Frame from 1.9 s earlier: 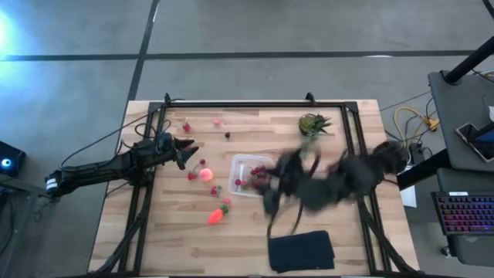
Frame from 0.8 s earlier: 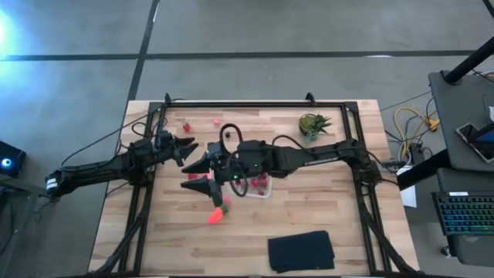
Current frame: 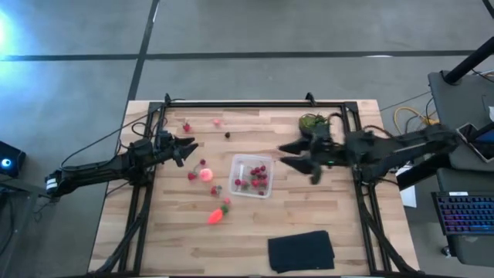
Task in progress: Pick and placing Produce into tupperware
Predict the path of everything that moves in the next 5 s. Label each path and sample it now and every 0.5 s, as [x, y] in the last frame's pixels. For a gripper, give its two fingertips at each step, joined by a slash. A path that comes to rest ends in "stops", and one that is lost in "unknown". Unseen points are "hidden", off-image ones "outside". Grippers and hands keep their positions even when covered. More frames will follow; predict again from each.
robot's left gripper: [195, 140]/[198, 145] [194, 138]/[198, 143] [193, 135]/[196, 139] [191, 133]/[195, 137] [191, 132]/[195, 136] [191, 132]/[195, 136] [187, 123]/[187, 127] [181, 118]/[179, 122] [189, 122]/[195, 131] [187, 138]/[195, 144] [194, 110]/[201, 118]
robot's right gripper: [279, 157]/[277, 146] [309, 160]/[304, 151] [311, 141]/[308, 133] [311, 158]/[308, 150] [318, 157]/[314, 150] [315, 160]/[312, 152] [310, 165]/[309, 157] stops

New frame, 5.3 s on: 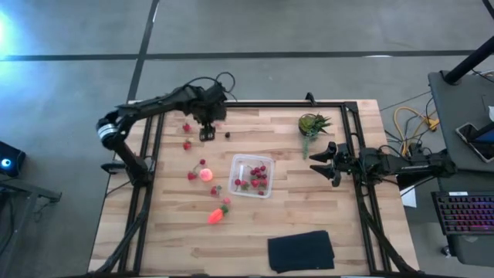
dark blackberry: [228, 135] hidden hidden hidden hidden hidden hidden hidden [249, 183] stops
robot's left gripper: [212, 120]/[212, 130] [225, 131]/[223, 140] [229, 130]/[228, 139] [229, 132]/[229, 141] [229, 133]/[229, 137] [228, 133]/[228, 136] [237, 141]/[236, 144] [243, 161]/[243, 165] [242, 150]/[243, 162] [236, 124]/[239, 133] [227, 110]/[232, 118]

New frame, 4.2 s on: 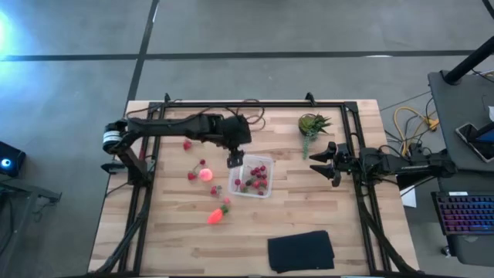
robot's left gripper: [242, 138]/[244, 149] [234, 119]/[237, 128] [222, 104]/[227, 112] [215, 111]/[220, 118] [212, 116]/[218, 121] [214, 120]/[220, 125] [216, 119]/[221, 124] [217, 120]/[219, 122] [227, 126]/[228, 129] [245, 162]/[244, 166] [244, 158]/[245, 168]

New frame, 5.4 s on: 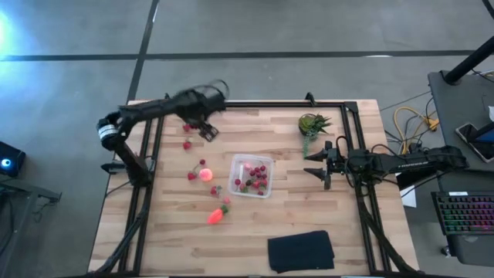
red strawberry: [187, 127] [187, 127] [188, 125] [188, 124] [188, 124] hidden hidden hidden [242, 172] stops
robot's left gripper: [195, 123]/[203, 130] [182, 126]/[191, 129] [186, 123]/[195, 125] [184, 120]/[193, 122] [185, 123]/[193, 125] [191, 124]/[196, 125] [221, 147]/[222, 151] [245, 168]/[245, 174] [245, 164]/[246, 173] [196, 139]/[204, 146] [183, 144]/[191, 150]

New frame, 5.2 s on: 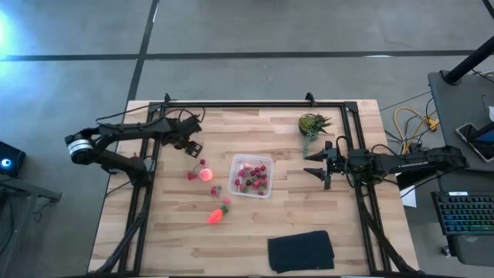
red strawberry: hidden hidden hidden [223, 148] [237, 163] [245, 173] stops
robot's left gripper: [184, 141]/[192, 147] [185, 143]/[193, 149] [189, 144]/[193, 146] [225, 144]/[225, 150] [244, 169]/[243, 175] [248, 159]/[248, 170] [202, 150]/[206, 156] [199, 150]/[203, 156] [201, 148]/[204, 156] stops

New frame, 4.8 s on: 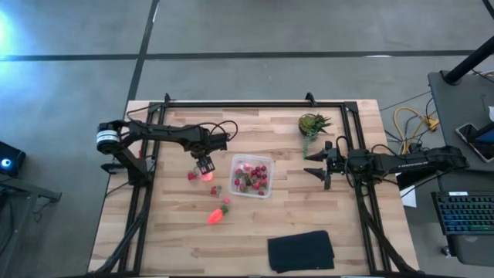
robot's left gripper: [201, 151]/[205, 159] [201, 149]/[206, 161] [198, 158]/[203, 167] [202, 159]/[206, 165] [205, 160]/[207, 164] [213, 155]/[214, 158] [246, 165]/[245, 169] [246, 165]/[247, 175] [209, 159]/[212, 170] [204, 163]/[201, 174] [222, 152]/[221, 164]

